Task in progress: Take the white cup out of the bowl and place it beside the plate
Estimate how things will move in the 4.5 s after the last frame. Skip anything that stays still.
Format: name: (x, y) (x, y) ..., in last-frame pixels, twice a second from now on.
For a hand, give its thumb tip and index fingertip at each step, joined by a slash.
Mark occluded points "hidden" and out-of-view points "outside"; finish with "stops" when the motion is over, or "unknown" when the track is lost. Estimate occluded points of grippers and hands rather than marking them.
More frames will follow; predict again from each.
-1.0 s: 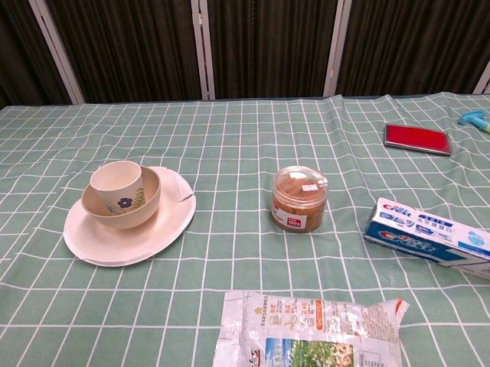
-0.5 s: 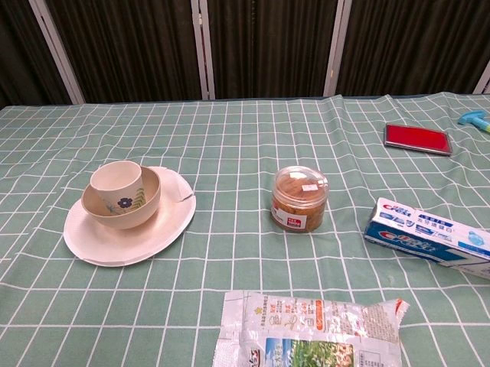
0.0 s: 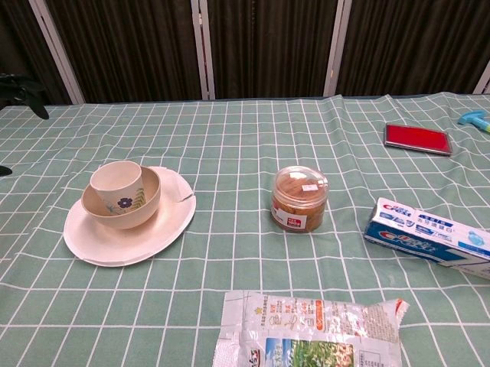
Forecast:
white cup with flower print: (119, 190) (119, 190) (121, 188) (121, 186) (121, 186) (113, 190) (88, 158) (36, 178) (25, 184) (24, 184)
robot hand: (11, 172)/(47, 119) (65, 187)/(106, 123) (112, 188)/(140, 155) (103, 195)/(136, 150) (101, 196)/(135, 150) (103, 196)/(120, 167) (73, 161)/(91, 131) (20, 180)/(39, 152) (4, 190)/(38, 134) outside

